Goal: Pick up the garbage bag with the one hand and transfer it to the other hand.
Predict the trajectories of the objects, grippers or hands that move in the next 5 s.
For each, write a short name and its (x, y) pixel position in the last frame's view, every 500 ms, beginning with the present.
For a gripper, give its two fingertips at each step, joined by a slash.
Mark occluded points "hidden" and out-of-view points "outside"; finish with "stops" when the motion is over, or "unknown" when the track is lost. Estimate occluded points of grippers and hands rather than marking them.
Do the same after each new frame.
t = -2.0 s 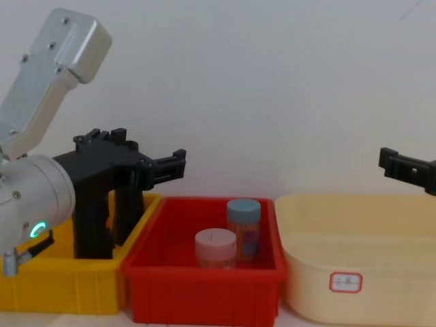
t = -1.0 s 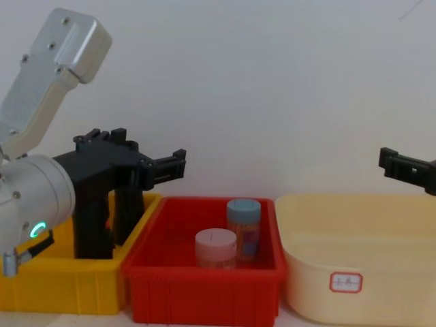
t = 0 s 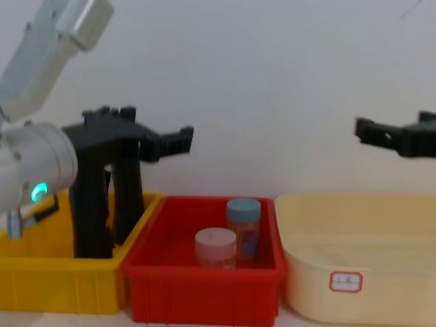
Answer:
left gripper: (189, 138)/(129, 117) (155, 72)/(98, 53) (90, 91)/(35, 75) (61, 142)/(7, 130) (77, 171)/(24, 162) (96, 194)/(46, 184) (115, 197)/(66, 188) (120, 196)/(87, 189) (121, 194)/(104, 189) (122, 194)/(107, 189) (123, 193)/(109, 189)
right gripper: (358, 128)/(422, 121) (300, 82)/(346, 79) (266, 83)/(295, 81) (248, 97)/(265, 95) (234, 101)/(247, 99) (226, 101)/(237, 99) (227, 97)/(238, 95) (223, 103)/(233, 100) (214, 118)/(224, 114) (194, 165)/(203, 161) (179, 207)/(188, 204)

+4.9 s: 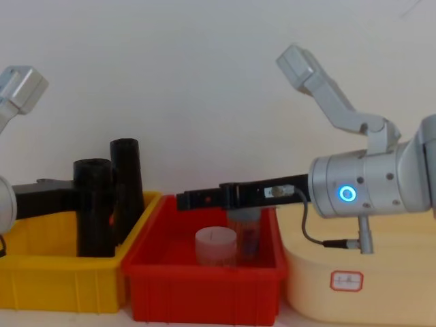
black garbage bag roll: (95, 221) (95, 221) (95, 221) (95, 221) (96, 216) (97, 210) (115, 160) (157, 87) (239, 61) (315, 78) (324, 94)
toothpick jar with pink lid: (216, 258) (216, 258) (216, 258) (216, 258) (217, 254) (219, 248) (230, 204) (260, 131) (331, 81) (417, 80) hidden
left gripper: (123, 193)/(109, 189) (123, 193)/(109, 189) (123, 193)/(109, 189) (123, 193)/(109, 189) (124, 188)/(110, 184) (125, 182)/(112, 177) (142, 130)/(128, 127) (183, 54)/(168, 52) (263, 28)/(251, 28) (341, 42)/(328, 42) (351, 59)/(338, 58)
right gripper: (178, 202)/(187, 199) (184, 226)/(191, 222) (190, 236)/(195, 233) (192, 240)/(197, 237) (194, 236)/(199, 233) (197, 230)/(202, 227) (209, 181)/(215, 180) (242, 103)/(247, 103) (314, 52)/(318, 53) (399, 51)/(402, 52) outside

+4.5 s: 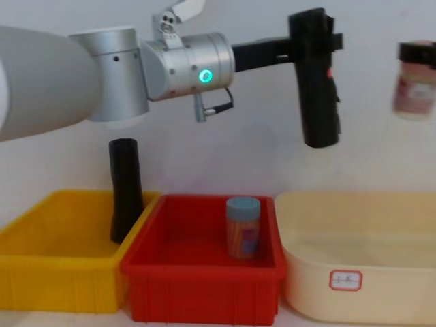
black garbage bag roll: (315, 78) (324, 94) (334, 111) (355, 130) (381, 138) (389, 146) (387, 154) (384, 157) (377, 157) (375, 159) (387, 154)
left gripper: (341, 42)/(328, 42) (351, 59)/(338, 58) (361, 76)/(347, 75) (385, 94)/(370, 93) (414, 101)/(398, 100) (422, 110)/(406, 109) (421, 119)/(405, 117) (418, 121)/(402, 119) (417, 120)/(401, 119) (418, 119)/(401, 119) (429, 120)/(407, 121)
right gripper: (399, 51)/(402, 52) outside outside outside (419, 144)/(435, 139) (387, 172)/(424, 155) (362, 186)/(399, 171) (347, 196)/(380, 184) (347, 200)/(363, 192) (346, 202)/(358, 195) (358, 195)/(370, 188)

